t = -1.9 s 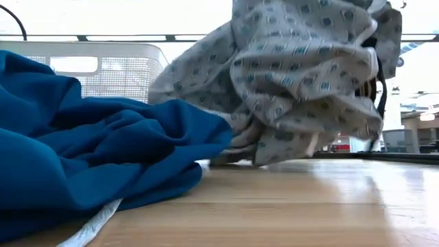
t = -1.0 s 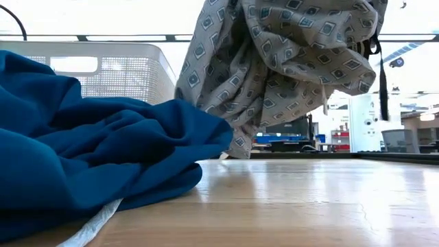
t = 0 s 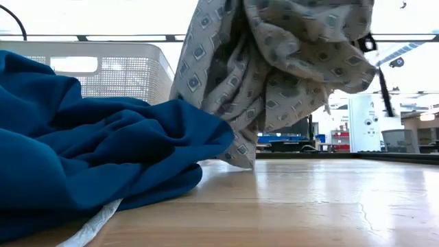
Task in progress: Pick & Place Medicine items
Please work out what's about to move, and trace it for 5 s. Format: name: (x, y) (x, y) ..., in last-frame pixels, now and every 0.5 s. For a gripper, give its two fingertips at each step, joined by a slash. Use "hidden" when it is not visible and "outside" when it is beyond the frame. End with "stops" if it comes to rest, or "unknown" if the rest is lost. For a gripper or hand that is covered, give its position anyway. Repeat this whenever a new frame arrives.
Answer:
grey patterned hospital gown: (264, 62) (219, 40) (195, 17) (171, 15) (158, 36) (149, 49) (146, 56) stops
robot's right gripper: outside outside outside outside outside (143, 2)/(143, 2) (138, 46)/(138, 46) (141, 62)/(141, 62) (130, 49)/(131, 50) (134, 54)/(141, 55) (137, 55)/(148, 57)

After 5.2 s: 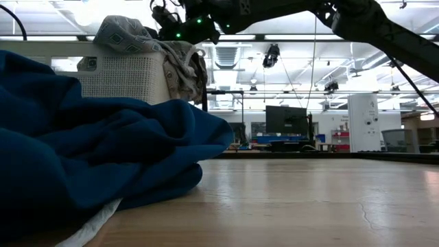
grey patterned hospital gown: (146, 57) (144, 56) (139, 56) (139, 56) (139, 56) (138, 55) (134, 55) (131, 54) (128, 54) (126, 51) (124, 49)
robot's right gripper: (136, 55)/(148, 56) outside/(160, 0) outside/(204, 3) (202, 64)/(207, 67) (207, 107)/(214, 108) (188, 87)/(194, 91) (172, 52)/(177, 60) (162, 32)/(164, 43) (150, 39)/(153, 48) (141, 38)/(144, 46) (133, 25)/(136, 33)

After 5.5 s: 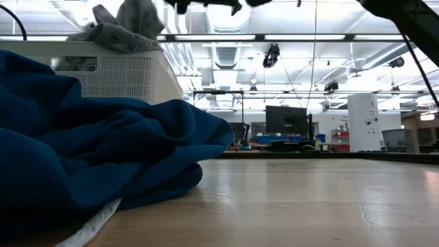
grey patterned hospital gown: (122, 46) (126, 54) stops
robot's right gripper: outside outside outside/(173, 8) outside outside outside outside/(303, 12) (328, 5)/(326, 19) (349, 7)/(346, 21) (338, 34)/(338, 46) (338, 34)/(339, 45)

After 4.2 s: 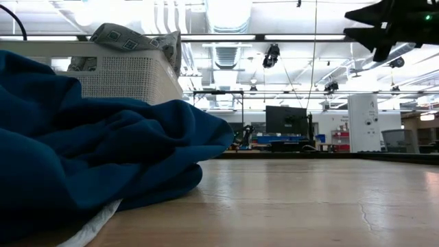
robot's right gripper: (343, 18)/(342, 31) (342, 26)/(341, 39) (336, 41)/(337, 51) (332, 66)/(334, 74) (331, 81)/(333, 86) stops

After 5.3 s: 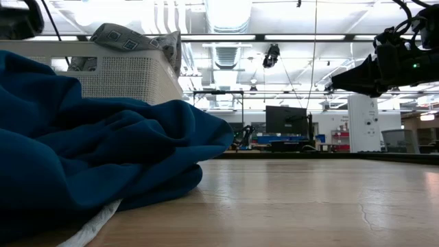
robot's left gripper: outside outside outside outside outside outside outside outside (42, 20)/outside (19, 92)/outside (15, 151)/outside

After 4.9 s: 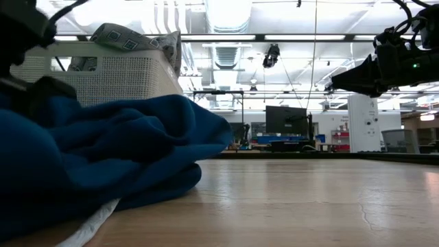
blue garment with white drawstring: (91, 155) (90, 156) (92, 157) (94, 157) (95, 153) (99, 137) (157, 124) (169, 119) (143, 111) (97, 104) (83, 109)
robot's left gripper: (17, 141)/outside (24, 168)/outside (27, 162)/outside (2, 147)/outside outside (23, 58)/(20, 57) outside outside outside outside outside

